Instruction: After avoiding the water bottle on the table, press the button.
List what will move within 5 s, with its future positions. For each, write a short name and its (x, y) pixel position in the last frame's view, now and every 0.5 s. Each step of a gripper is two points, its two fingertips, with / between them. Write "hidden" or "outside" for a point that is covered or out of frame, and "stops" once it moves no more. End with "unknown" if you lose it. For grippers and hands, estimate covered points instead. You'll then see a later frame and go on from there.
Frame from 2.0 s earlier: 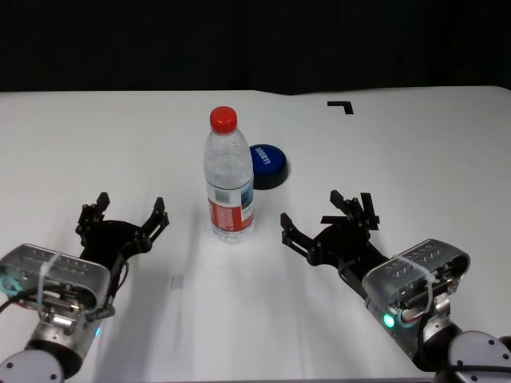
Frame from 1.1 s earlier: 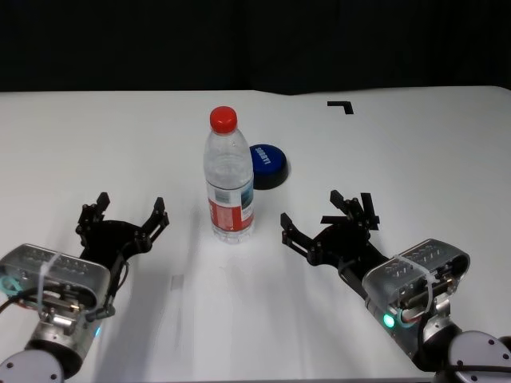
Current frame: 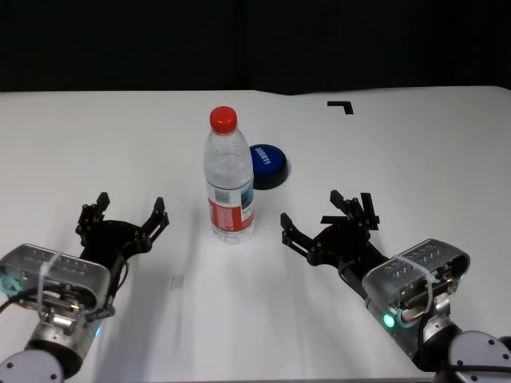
robot's left gripper: (89, 183)/(144, 196) (89, 183)/(144, 196) (86, 180)/(143, 193) (80, 175)/(138, 189) (78, 176)/(138, 192) (85, 176)/(144, 196) (101, 180)/(159, 203) (111, 185)/(167, 208) (119, 181)/(173, 204) (126, 174)/(180, 197) (136, 169)/(189, 192)

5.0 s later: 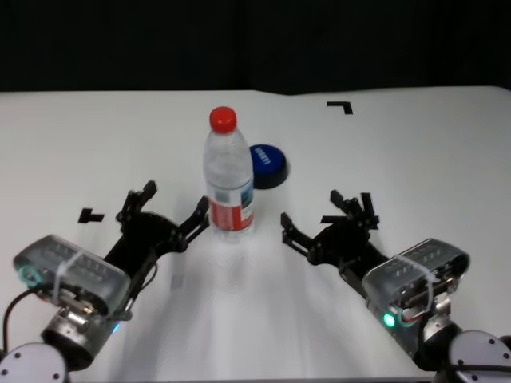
robot's left gripper: (137, 168)/(189, 191) (142, 164)/(194, 187) (146, 166)/(197, 189) (149, 164)/(200, 188) (152, 162)/(203, 185) (155, 159)/(205, 183) (154, 158)/(204, 181) (138, 159)/(191, 181) (105, 159)/(163, 179) (68, 167)/(132, 184) (50, 181)/(116, 195)

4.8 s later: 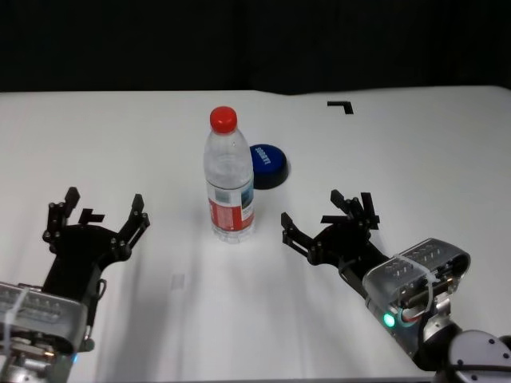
robot's left gripper: (55, 176)/(120, 191) (47, 188)/(113, 202) (48, 199)/(113, 212) (50, 203)/(114, 215) (49, 196)/(113, 208) (49, 182)/(112, 195) (52, 169)/(114, 183) (56, 162)/(116, 176) (61, 154)/(120, 170) (65, 147)/(123, 163) (68, 144)/(124, 160)

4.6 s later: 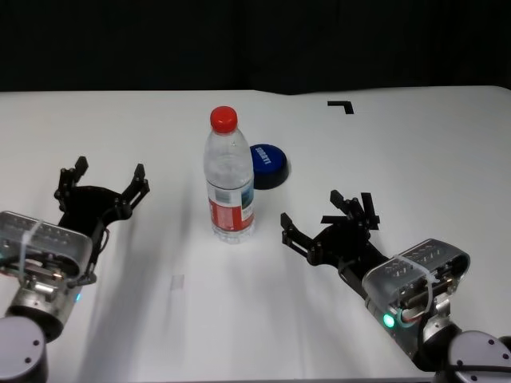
robot's left gripper: (65, 146)/(123, 162) (68, 143)/(125, 160) (74, 140)/(129, 158) (81, 136)/(134, 154) (89, 130)/(141, 149) (100, 123)/(151, 142) (109, 116)/(159, 136) (116, 110)/(165, 131) (123, 103)/(171, 125) (133, 97)/(179, 119) (142, 94)/(187, 117)

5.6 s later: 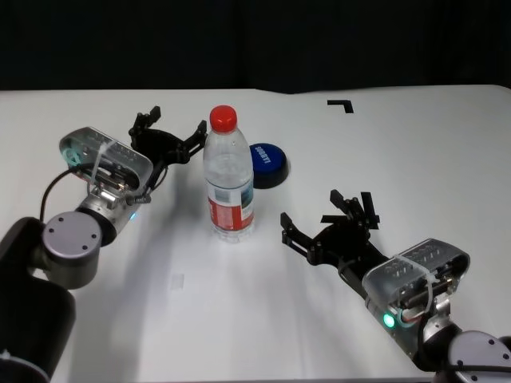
robot's left gripper: (147, 93)/(192, 116) (150, 94)/(195, 116) (154, 97)/(198, 119) (155, 100)/(199, 121) (151, 98)/(195, 119) (141, 94)/(186, 115) (127, 94)/(174, 115) (111, 99)/(159, 119) (96, 104)/(146, 124) (80, 111)/(133, 130) (67, 119)/(122, 137)

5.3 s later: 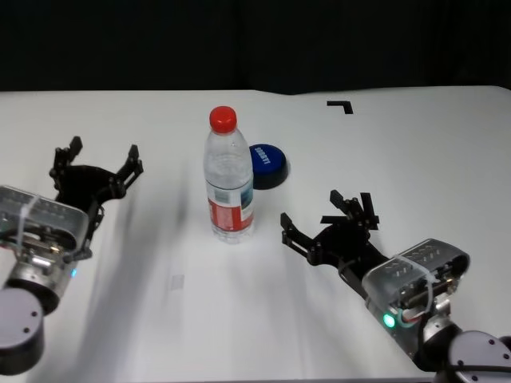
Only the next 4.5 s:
robot's left gripper: (63, 125)/(120, 143) (63, 135)/(120, 152) (64, 144)/(121, 161) (65, 149)/(122, 166) (65, 152)/(123, 169) (71, 155)/(129, 172) (77, 156)/(134, 174) (79, 159)/(136, 177) (84, 163)/(141, 181) (89, 167)/(146, 185)

